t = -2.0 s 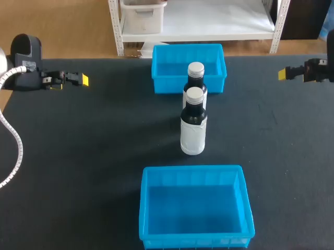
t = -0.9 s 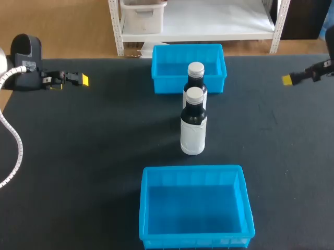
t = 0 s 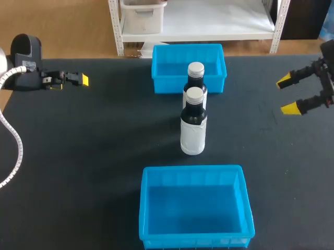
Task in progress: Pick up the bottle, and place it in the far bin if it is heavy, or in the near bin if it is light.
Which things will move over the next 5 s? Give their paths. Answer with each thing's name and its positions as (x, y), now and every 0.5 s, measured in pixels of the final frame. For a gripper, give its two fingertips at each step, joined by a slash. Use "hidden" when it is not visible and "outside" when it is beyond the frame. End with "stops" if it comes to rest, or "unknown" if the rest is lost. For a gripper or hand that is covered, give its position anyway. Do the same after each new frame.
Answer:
robot's right gripper: (282, 110)/(278, 87) (271, 118)/(256, 94) (269, 108)/(253, 88) (240, 111)/(231, 88) (217, 116)/(211, 91) (202, 116)/(198, 93) (194, 119)/(191, 95) (191, 118)/(189, 96) (191, 115)/(189, 98) (190, 113)/(189, 101) (190, 113)/(188, 102)

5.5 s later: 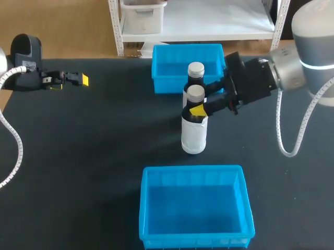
dark bottle with white label: (195, 121) (226, 112) (245, 109) (245, 114) (224, 132) (190, 160) (163, 183) (166, 184) (170, 187) stops
robot's right gripper: (191, 111)/(189, 100) (220, 103)/(219, 92) (255, 90)/(255, 78) (267, 90)/(262, 76) (210, 129)/(202, 114) (165, 160)/(157, 146) (160, 174)/(153, 160) (165, 176)/(157, 162) (167, 180)/(158, 164) (179, 182)/(161, 153) (233, 147)/(218, 120)

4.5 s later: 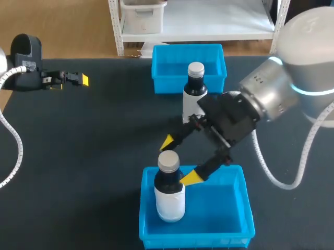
robot's right gripper: (179, 182)/(161, 153) (233, 147)/(218, 120) (253, 109)/(245, 86) (226, 95)/(222, 75) (209, 88)/(205, 68) (196, 91)/(194, 71) (194, 90)/(190, 70) (191, 90)/(188, 74) (191, 88)/(189, 76) stops

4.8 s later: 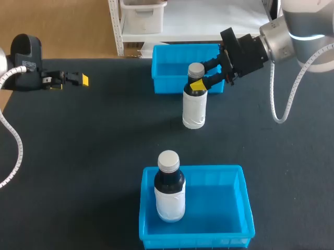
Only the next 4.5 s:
dark bottle with white label: (195, 97) (195, 95) (211, 84) (237, 83) (262, 68) (239, 55) (215, 41) (190, 33) (173, 44) (169, 54)
robot's right gripper: (191, 87)/(189, 77) (192, 83)/(190, 73) (208, 72)/(206, 62) (235, 69)/(234, 60) (260, 53)/(260, 44) (254, 25)/(255, 15) (220, 9)/outside (185, 16)/(185, 8) (167, 33)/(168, 25) (162, 42)/(165, 34)

